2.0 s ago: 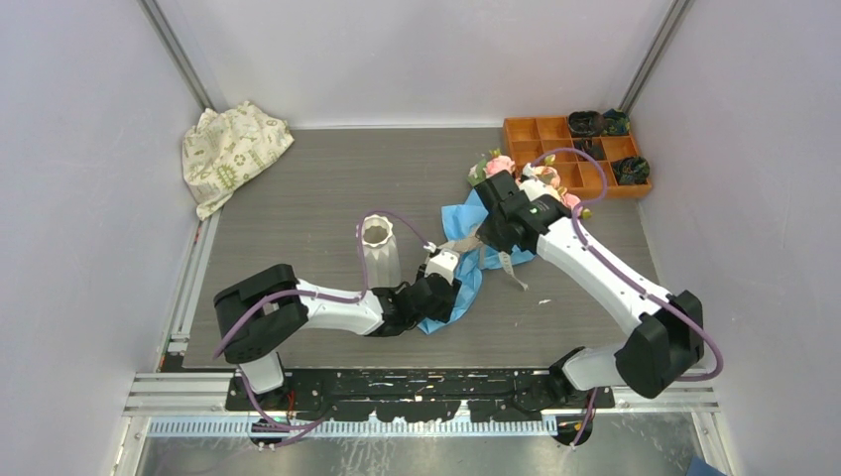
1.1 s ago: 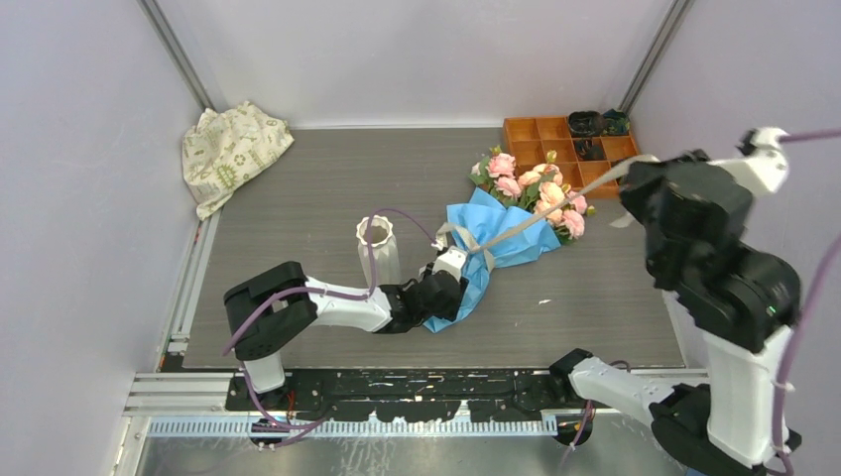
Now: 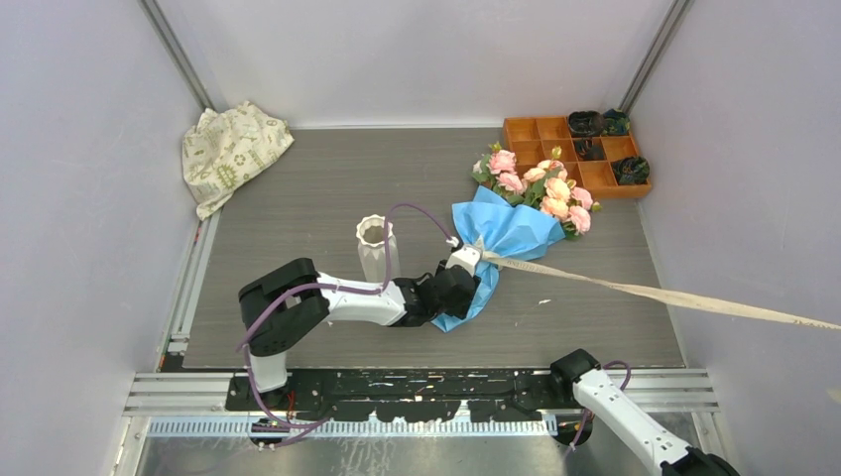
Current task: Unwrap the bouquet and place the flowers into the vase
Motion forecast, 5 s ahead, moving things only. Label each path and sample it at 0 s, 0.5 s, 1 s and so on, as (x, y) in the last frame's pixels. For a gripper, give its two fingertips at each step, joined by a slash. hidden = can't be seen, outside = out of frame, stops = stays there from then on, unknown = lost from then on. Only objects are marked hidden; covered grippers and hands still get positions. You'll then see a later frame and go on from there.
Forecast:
beige ribbon: (670, 297) (550, 289) (562, 270) (568, 280) stops
robot's left gripper: (452, 291)/(468, 299) (446, 272)/(465, 283) (427, 254)/(449, 266) (419, 257)/(444, 270) (402, 252)/(429, 264) stops
robot's right gripper: outside (648, 180)/(648, 180) (630, 222)/(631, 223) (582, 227)/(602, 249) (487, 257)/(513, 266) (488, 270)/(514, 279) (493, 280)/(499, 282) (492, 272)/(512, 280) (498, 302)/(521, 311) (505, 298)/(525, 305) (496, 292)/(520, 299)

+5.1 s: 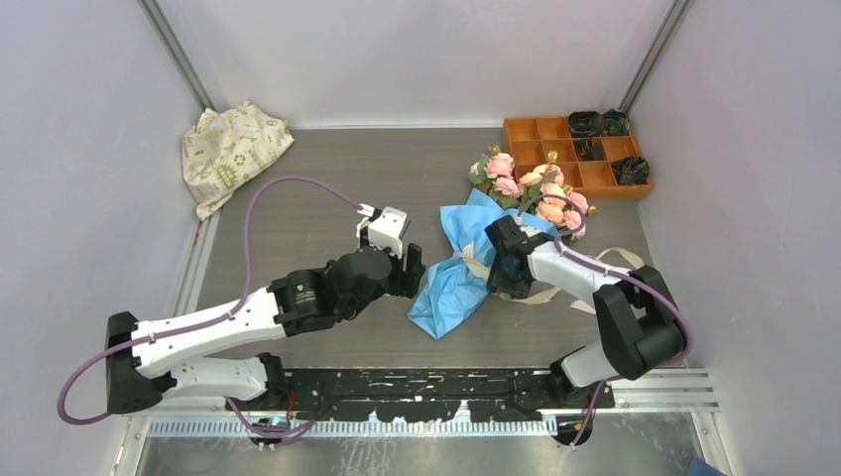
beige ribbon: (562, 279) (562, 279) (552, 253) (611, 285) (610, 285) (607, 284) (605, 284) (610, 286) stops
blue wrapping paper: (477, 259) (477, 259) (486, 267) (486, 267) (486, 267) (486, 267) (486, 267) (486, 267) (486, 267) (486, 271) (510, 290)
robot's left gripper: (396, 254)/(423, 265) (396, 255)/(423, 265) (398, 256)/(424, 267) (397, 258)/(423, 268) (404, 252)/(430, 263) (386, 222)/(417, 231) (343, 217)/(385, 223) (318, 219)/(360, 219) (282, 230)/(325, 227) (277, 234)/(319, 231) (303, 235)/(342, 235)
robot's right gripper: (496, 291)/(512, 296) (507, 294)/(507, 294) (592, 199)/(592, 199) (715, 239)/(715, 239) (698, 187)/(698, 187) (649, 217)/(649, 217) (597, 204)/(617, 226) (470, 203)/(505, 210) (448, 241)/(464, 241) (475, 238)/(475, 238) (573, 275)/(573, 275)

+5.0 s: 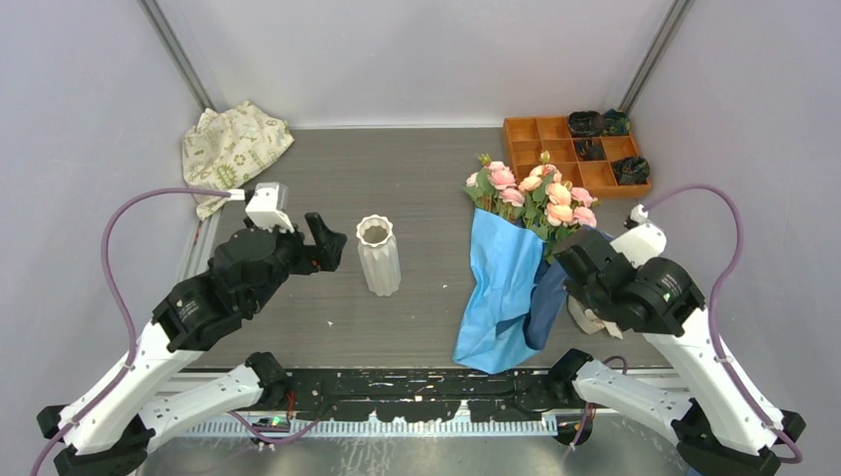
blue wrapping paper: (513, 292) (518, 296) (525, 300) (529, 301) (530, 301) (528, 298) (525, 290) (507, 288) (505, 288) (498, 285) (482, 280)
robot's right gripper: (574, 278)/(574, 278) (582, 251)/(587, 256) (516, 209)/(534, 216) (530, 277)/(546, 286) (537, 289)/(551, 299) (539, 276)/(547, 283) (515, 226)/(515, 226) (431, 236)/(448, 244) (501, 218)/(530, 238) (508, 258)/(538, 275) (496, 257)/(503, 261)

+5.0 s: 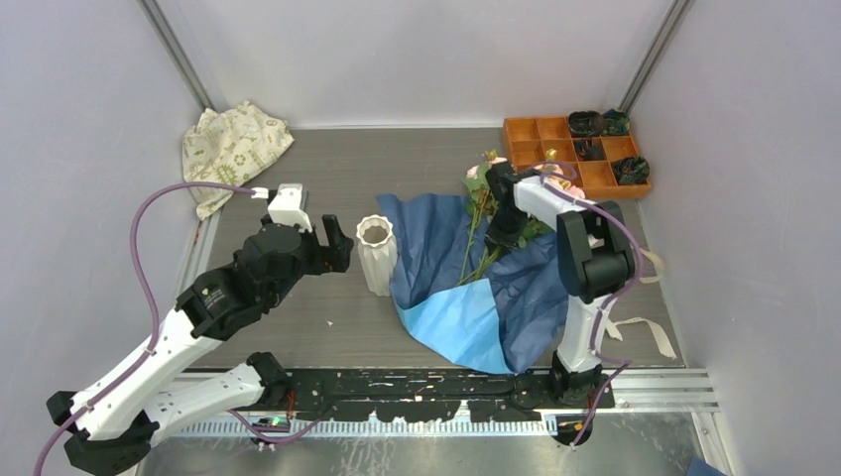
blue wrapping paper: (481, 280) (459, 251) (459, 254) (461, 257) (463, 260) (455, 260) (458, 275) (462, 291) (462, 294) stops
pink rose stem with bud: (489, 214) (468, 197) stops
pale blush rose stem: (477, 206) (455, 195) stops
peach rose stem: (520, 210) (501, 195) stops
peach and pink rose stem: (536, 225) (515, 214) (524, 214) stops
robot's left gripper: (312, 239)/(350, 240) (308, 237)/(347, 238) (309, 236)/(348, 237) (301, 232)/(341, 232) (279, 228)/(320, 225) (281, 230)/(321, 227) (285, 232)/(324, 229) (271, 240)/(308, 236) (266, 247)/(302, 244) (299, 242)/(330, 245) (297, 243)/(328, 246)
robot's right gripper: (492, 255)/(498, 258) (468, 230)/(474, 231) (473, 229)/(494, 232) (452, 236)/(478, 244) (446, 276)/(470, 283) (437, 284)/(439, 285) (407, 321)/(410, 320) (364, 384)/(385, 369) (394, 335)/(420, 322) (486, 277)/(501, 280) (507, 327)/(515, 331)

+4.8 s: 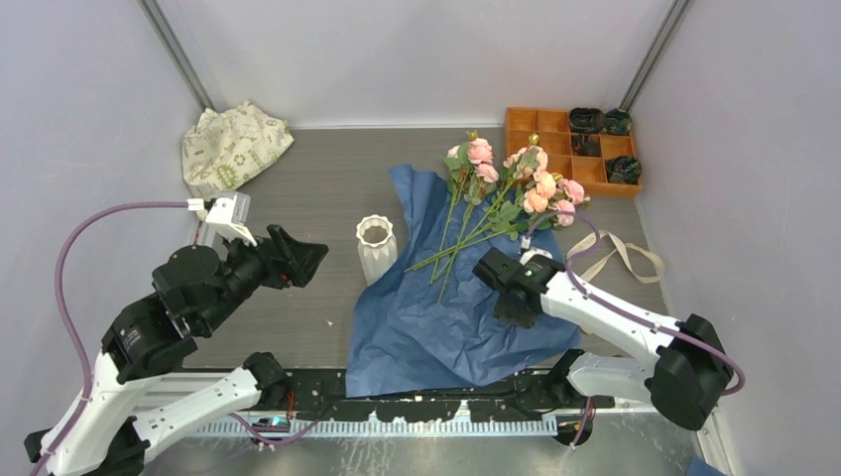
pink rose stem with bud: (468, 200) (468, 200) (468, 200) (468, 200) (465, 199) (455, 179) (435, 126) (419, 86) (399, 64) (382, 117) (365, 156)
robot's left gripper: (296, 242)/(327, 245) (294, 240)/(327, 243) (279, 197)/(327, 197) (276, 183)/(326, 179) (286, 187)/(327, 178) (288, 187)/(326, 179) (276, 194)/(314, 185) (261, 204)/(300, 194) (262, 206)/(301, 195) stops
robot's right gripper: (505, 318)/(516, 322) (477, 250)/(498, 260) (474, 193)/(492, 202) (468, 192)/(482, 199) (470, 208)/(476, 211) (473, 188)/(475, 188) (432, 134)/(434, 135) (411, 101)/(413, 101) (393, 68)/(395, 67) (375, 144)/(377, 144) (347, 182)/(379, 168)

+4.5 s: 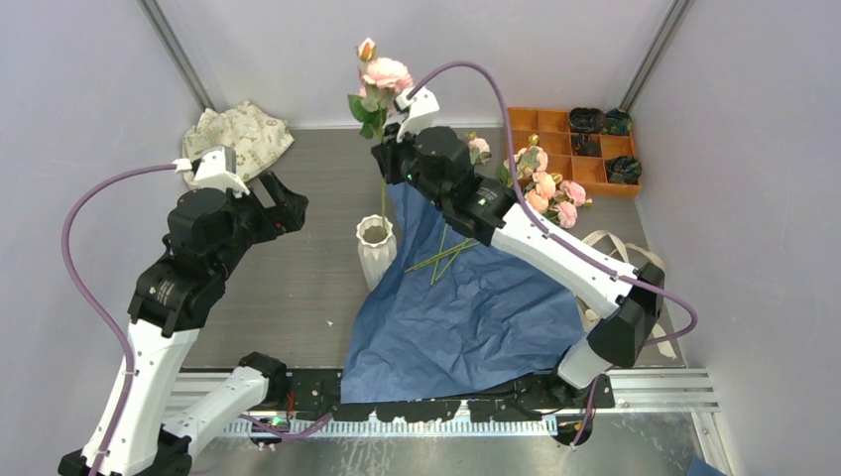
pink rose stem with bud: (381, 121) (364, 158) (354, 181) stops
pale blush rose stem: (453, 195) (453, 195) (453, 195) (453, 195) (453, 195) (453, 196) (452, 192) (438, 151) (423, 109) (414, 89) (409, 89)
robot's left gripper: (264, 208)/(303, 198) (265, 210)/(303, 200) (266, 211)/(305, 201) (270, 211)/(308, 200) (262, 211)/(301, 200) (262, 211)/(301, 201) (253, 214)/(293, 204) (242, 215)/(283, 204) (238, 218)/(279, 207) stops
robot's right gripper: (374, 148)/(376, 147) (347, 182)/(380, 167) (412, 156)/(456, 151) (488, 139)/(518, 156) (455, 182)/(470, 189) (450, 189)/(465, 196) (456, 196)/(459, 197) (460, 141)/(462, 142) (424, 112)/(427, 112) (403, 100)/(406, 99) (383, 95)/(387, 94)

